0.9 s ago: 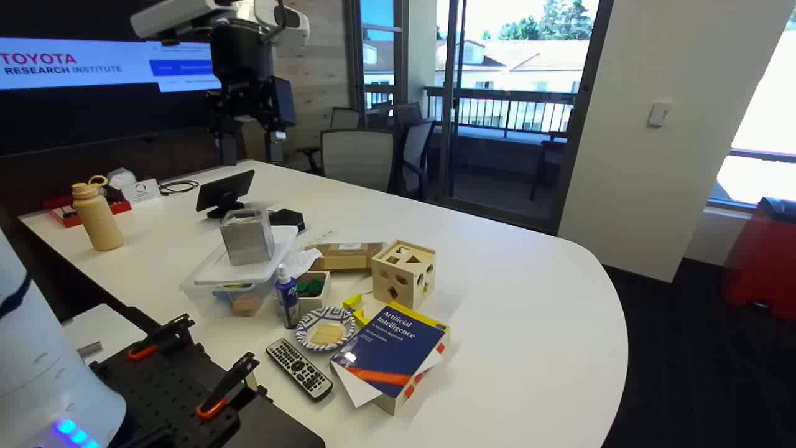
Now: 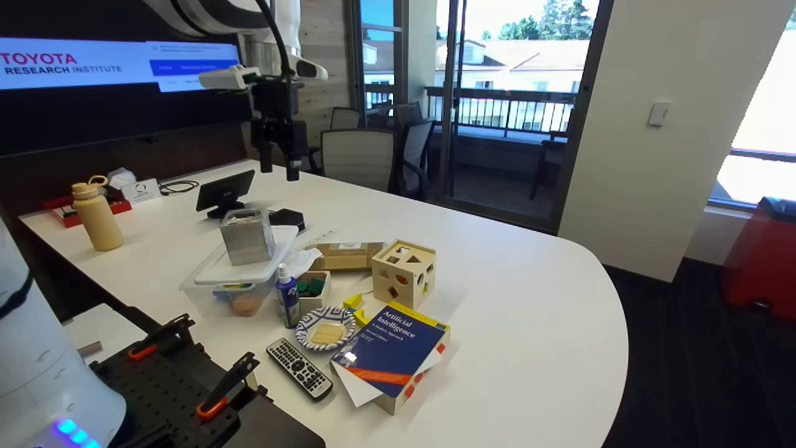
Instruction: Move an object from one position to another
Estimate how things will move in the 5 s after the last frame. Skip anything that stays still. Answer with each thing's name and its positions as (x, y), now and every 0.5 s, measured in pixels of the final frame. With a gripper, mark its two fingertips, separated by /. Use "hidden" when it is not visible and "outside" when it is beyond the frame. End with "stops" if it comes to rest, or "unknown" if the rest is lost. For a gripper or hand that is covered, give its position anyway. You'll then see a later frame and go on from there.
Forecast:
gripper: (295, 180)/(269, 172) (348, 189)/(335, 175) (393, 215)/(388, 198) (400, 243)/(400, 226) (394, 258)/(397, 240) (392, 261)/(395, 243) (396, 255)/(400, 237) (398, 252)/(402, 234) (396, 259)/(400, 241) stops

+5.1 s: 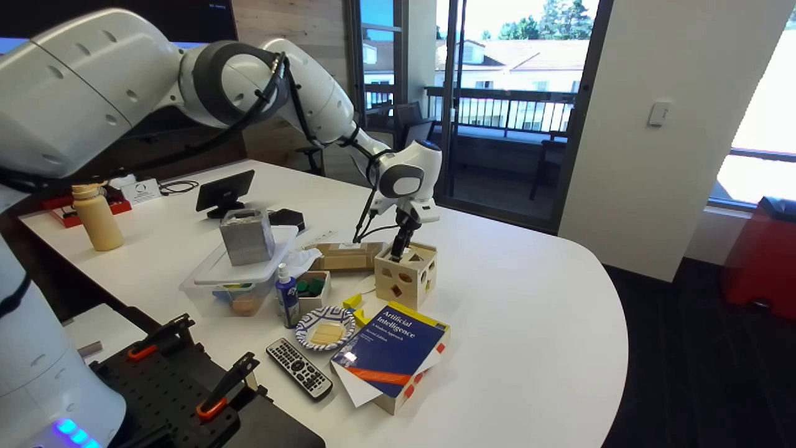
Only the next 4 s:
wooden lid with shape cutouts: (408, 256) (408, 259) (412, 261) (418, 264) (423, 266) (426, 267) (428, 268) stops
gripper: (397, 263)/(405, 246) (397, 266)/(406, 252) (400, 268)/(409, 255) (405, 270)/(415, 257) (410, 272)/(420, 258) (413, 274)/(423, 260) (417, 277)/(428, 263) (418, 277)/(430, 264) (420, 259)/(430, 245)

